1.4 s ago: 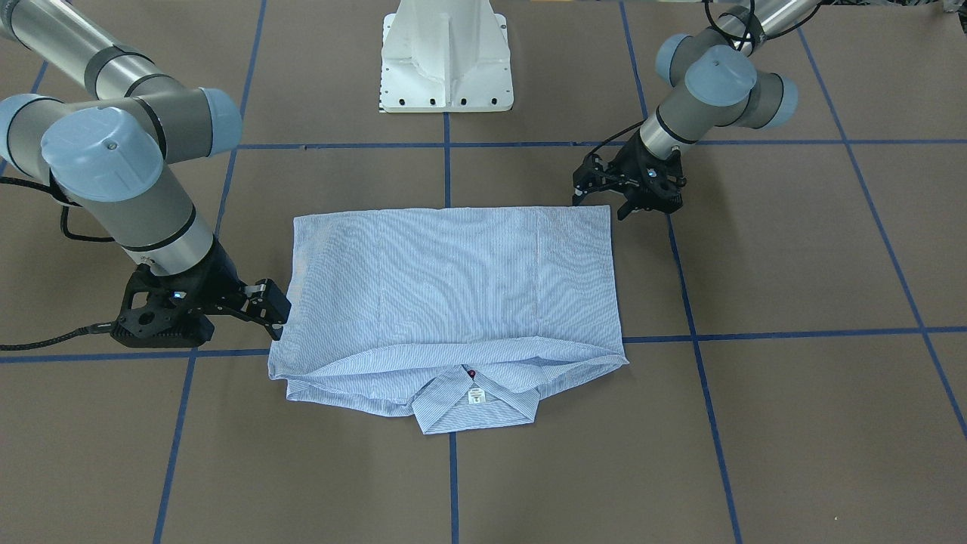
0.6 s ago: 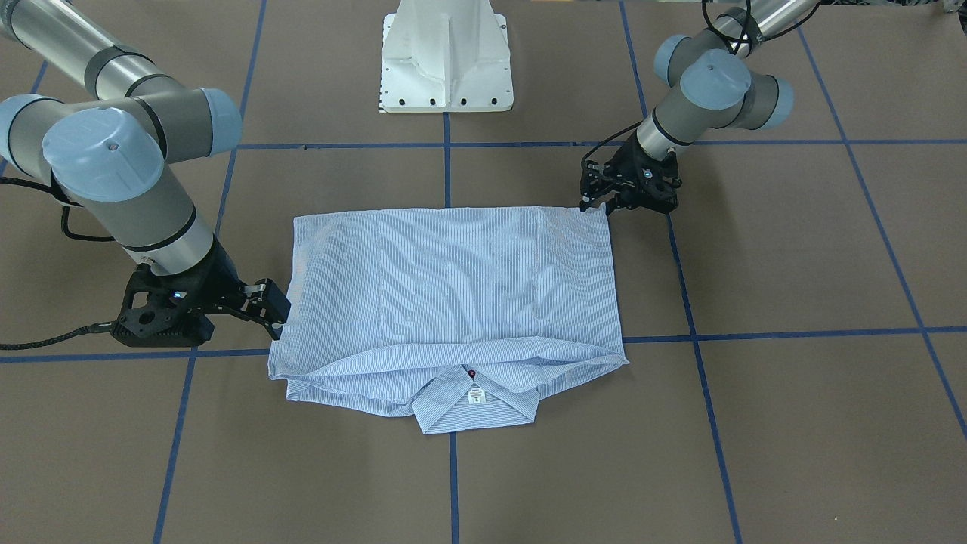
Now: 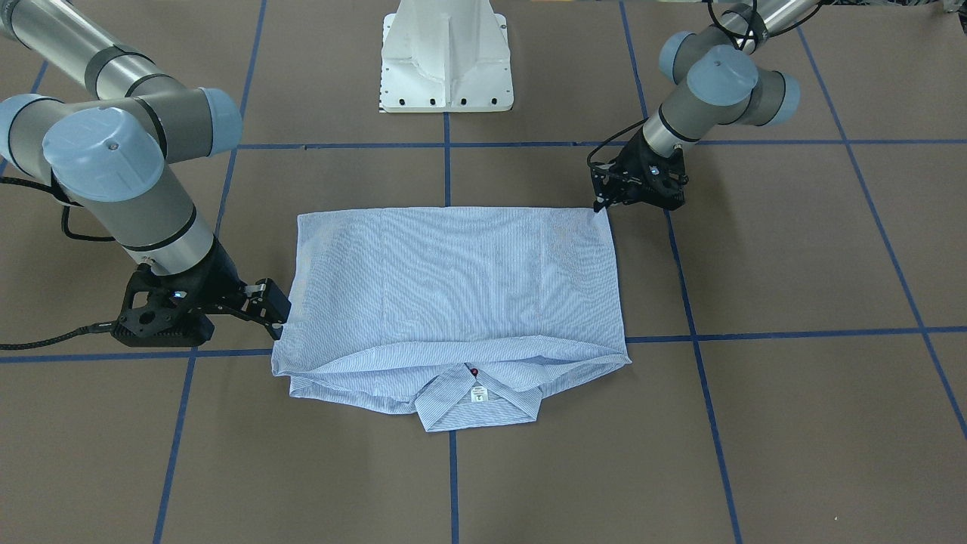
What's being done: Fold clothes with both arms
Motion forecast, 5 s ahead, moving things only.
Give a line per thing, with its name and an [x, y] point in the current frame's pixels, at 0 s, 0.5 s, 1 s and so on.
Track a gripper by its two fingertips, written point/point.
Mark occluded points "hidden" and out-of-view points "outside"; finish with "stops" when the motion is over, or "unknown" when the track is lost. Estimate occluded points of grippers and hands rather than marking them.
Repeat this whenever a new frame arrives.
light blue striped shirt: [458, 313] [483, 334] [508, 355] [533, 377] [538, 380] [540, 382] [541, 382] [541, 382] [541, 382] [541, 382] [531, 374]
robot's left gripper: [598, 211]/[598, 211] [655, 253]/[654, 252] [706, 375]/[705, 375] [698, 472]/[697, 472] [715, 455]/[674, 449] [735, 416]/[676, 405] stops
robot's right gripper: [278, 335]/[214, 335] [278, 335]/[214, 336] [279, 334]/[216, 334] [290, 325]/[227, 327] [349, 302]/[292, 296] [422, 254]/[376, 240] [436, 240]/[398, 230] [429, 254]/[397, 247] [427, 262]/[397, 256] [430, 262]/[405, 257] [425, 257]/[424, 257]

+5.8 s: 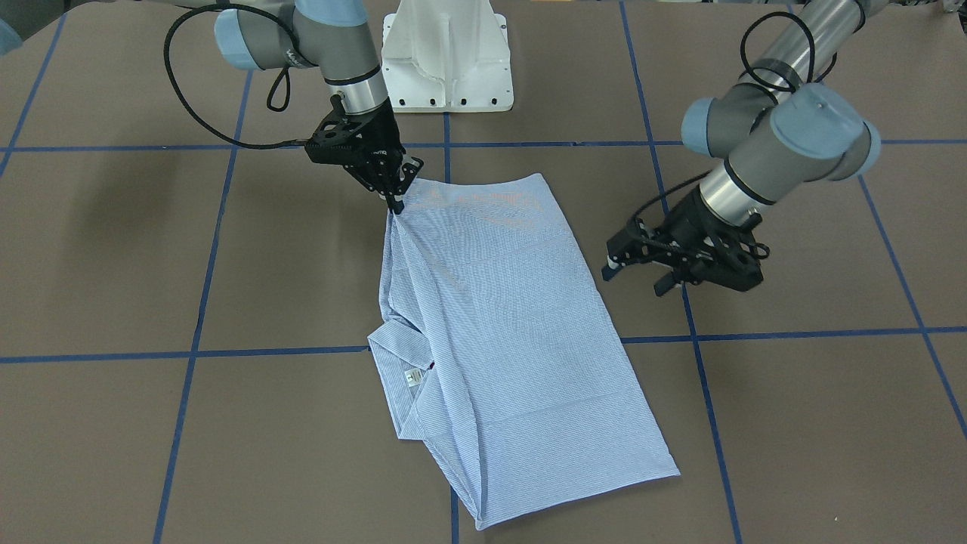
light blue striped shirt: [508, 352] [498, 345] [497, 345] [497, 345] [497, 344] [497, 344] [496, 341] [475, 290] [455, 239] [447, 231] [452, 266]
robot's left gripper: [656, 296]/[607, 281] [588, 198]/[546, 188] [560, 174]/[523, 169] [547, 171]/[518, 167] [538, 177]/[513, 174] [529, 177]/[519, 176] [523, 174]/[522, 174] [511, 143]/[510, 142] [508, 69]/[507, 69] [508, 122]/[508, 122] [530, 219]/[530, 219]
robot's right gripper: [399, 213]/[398, 213] [389, 204]/[389, 204] [388, 204]/[388, 204] [388, 205]/[388, 204] [388, 204]/[388, 204] [389, 204]/[388, 204] [386, 205]/[386, 205] [367, 173]/[366, 173] [344, 96]/[343, 96] [358, 147]/[358, 147] [363, 241]/[363, 240]

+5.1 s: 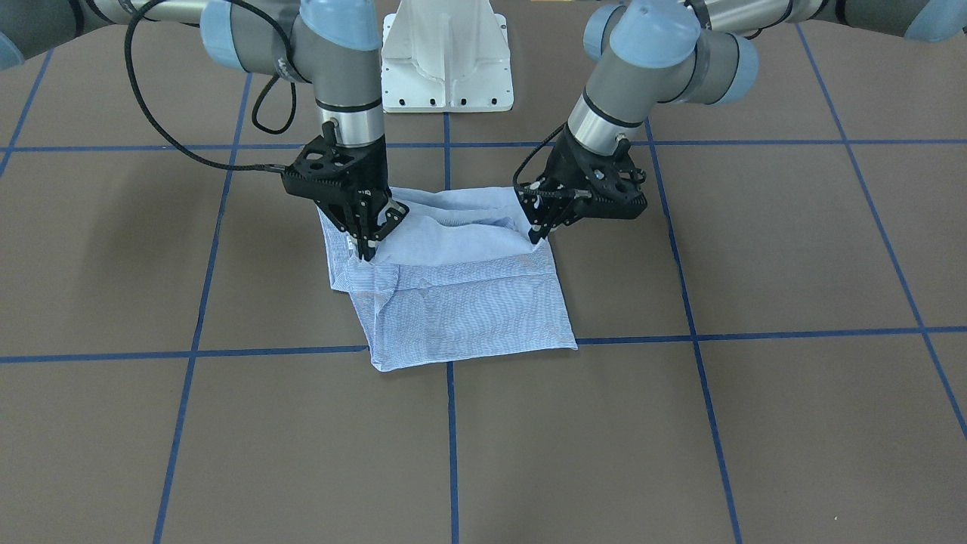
light blue striped shirt: [453, 274] [458, 287] [462, 301] [465, 313] stops
robot's left gripper: [534, 239]/[533, 239] [555, 309]/[554, 309] [572, 340]/[571, 340] [633, 343]/[595, 338] [671, 338]/[615, 325] [672, 338]/[616, 325] [672, 338]/[616, 325] [670, 336]/[614, 322] [704, 317]/[646, 301] [855, 294]/[787, 272] outside/[936, 233]
robot's right gripper: [368, 258]/[368, 258] [393, 325]/[392, 325] [389, 344]/[386, 344] [422, 337]/[381, 329] [473, 284]/[417, 274] [469, 281]/[416, 276] [441, 342]/[386, 343] [425, 381]/[366, 384] [376, 386]/[310, 392] [195, 324]/[117, 339] outside

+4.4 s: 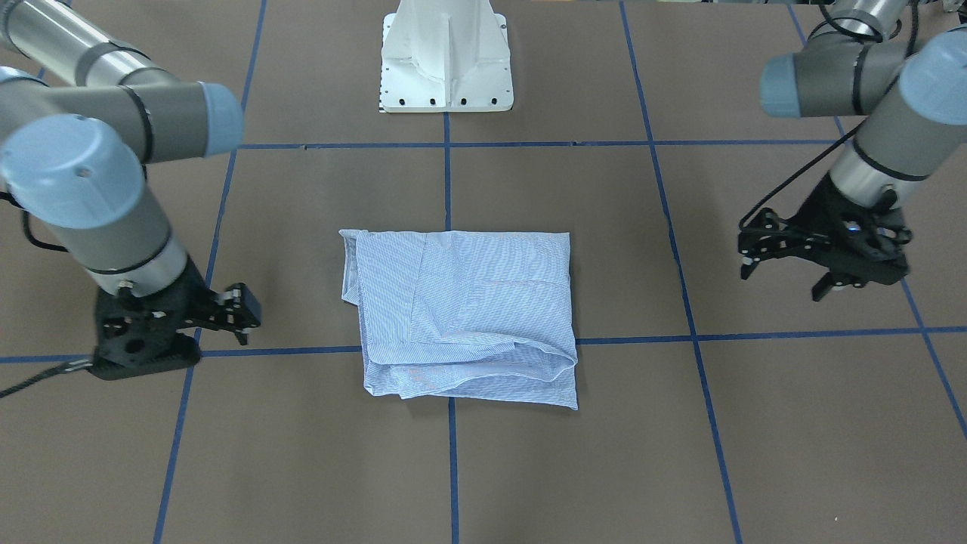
robot's left gripper: [810, 297]/[745, 277] outside/[918, 241] outside outside outside outside outside outside stops
robot's right gripper: [242, 340]/[167, 352] [9, 265]/outside outside outside outside outside stops

